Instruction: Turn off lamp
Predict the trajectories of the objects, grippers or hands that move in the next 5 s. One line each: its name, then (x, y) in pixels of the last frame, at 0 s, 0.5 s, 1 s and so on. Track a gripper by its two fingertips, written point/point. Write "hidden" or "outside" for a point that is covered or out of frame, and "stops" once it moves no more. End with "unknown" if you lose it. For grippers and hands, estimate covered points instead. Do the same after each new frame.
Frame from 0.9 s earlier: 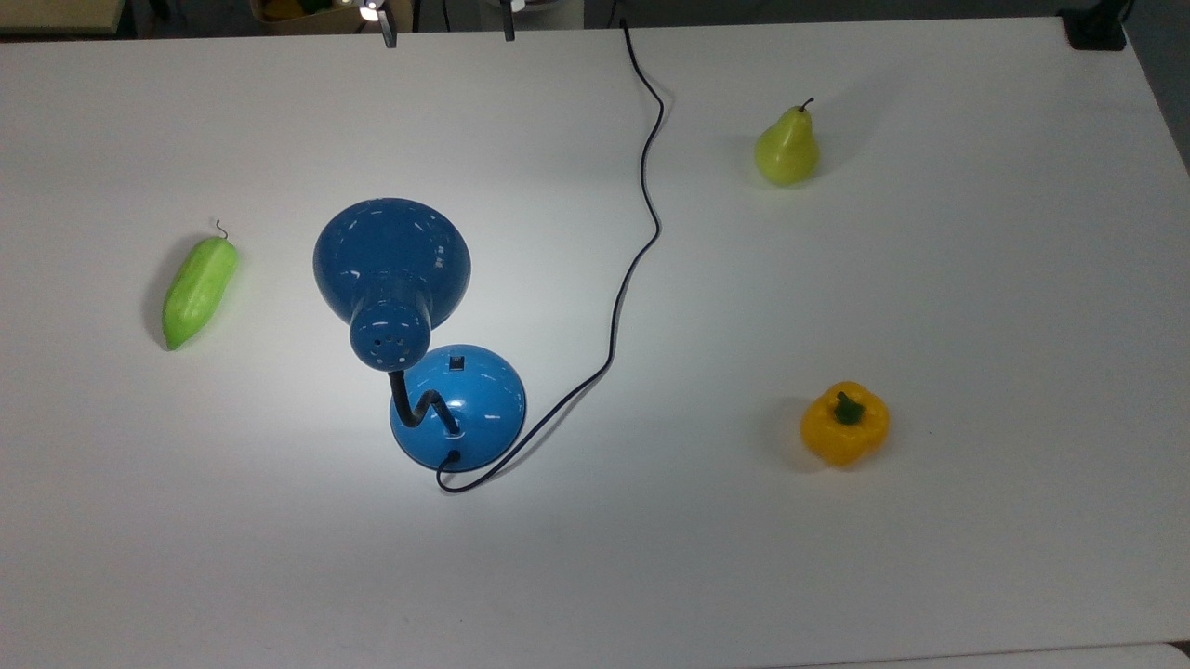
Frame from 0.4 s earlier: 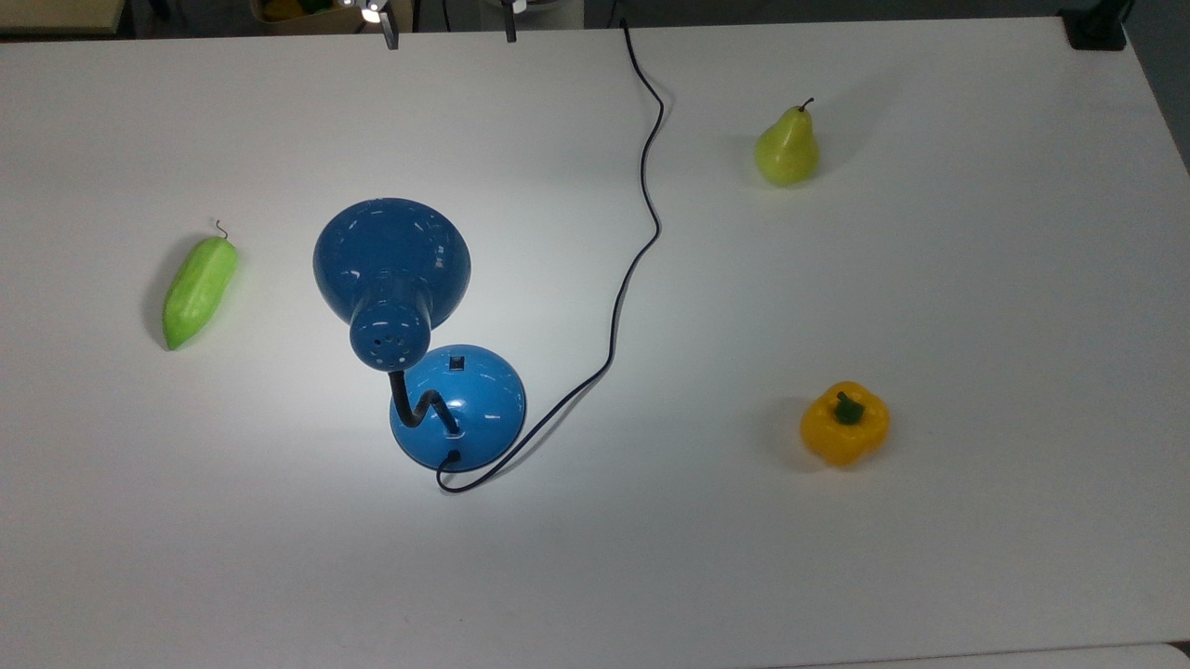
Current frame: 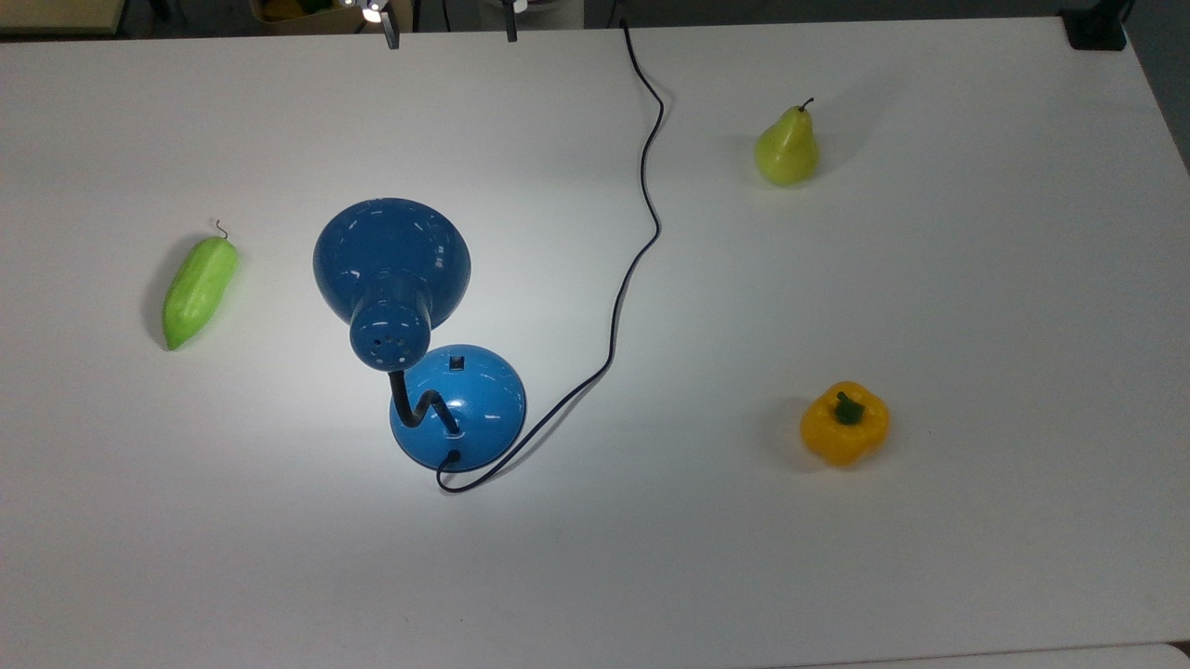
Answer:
gripper: (396, 48)/(500, 39) (414, 40)/(489, 33) (460, 42)/(461, 42) (468, 71)/(469, 71) (466, 148)/(466, 148) (466, 235)/(467, 235) (462, 310)/(463, 311) (448, 339)/(449, 339) (452, 358)/(453, 358) stops

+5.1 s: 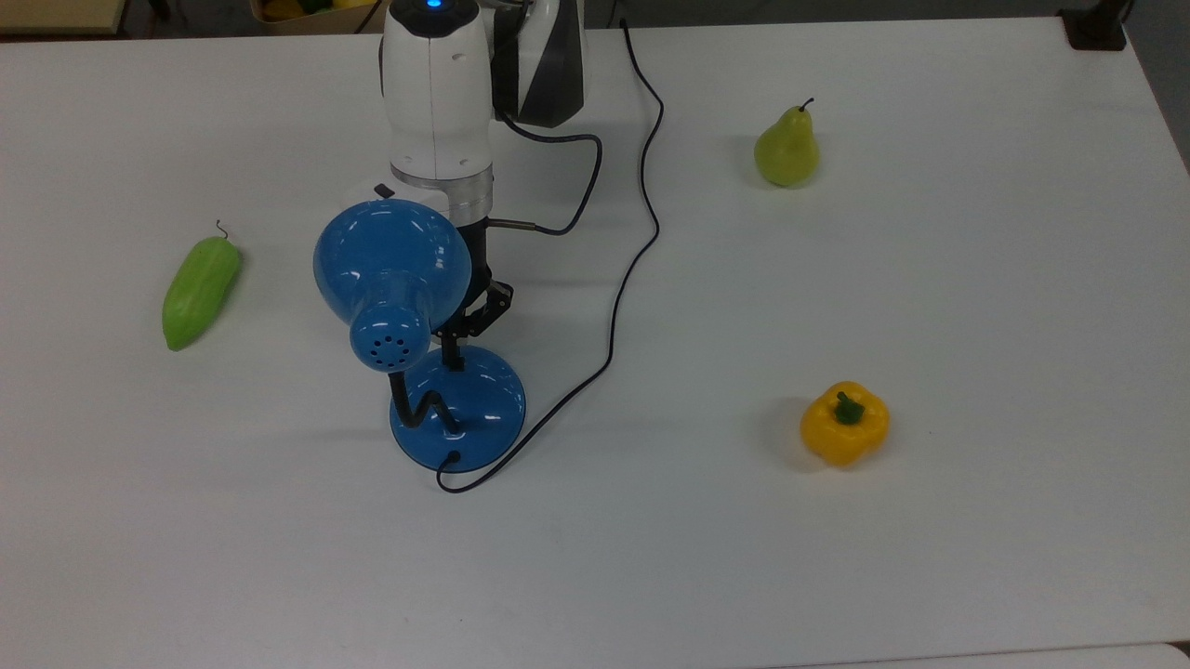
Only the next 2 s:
gripper: (456, 361)/(457, 362) (476, 307)/(476, 307) (471, 166)/(506, 168) (441, 20)/(540, 23) outside

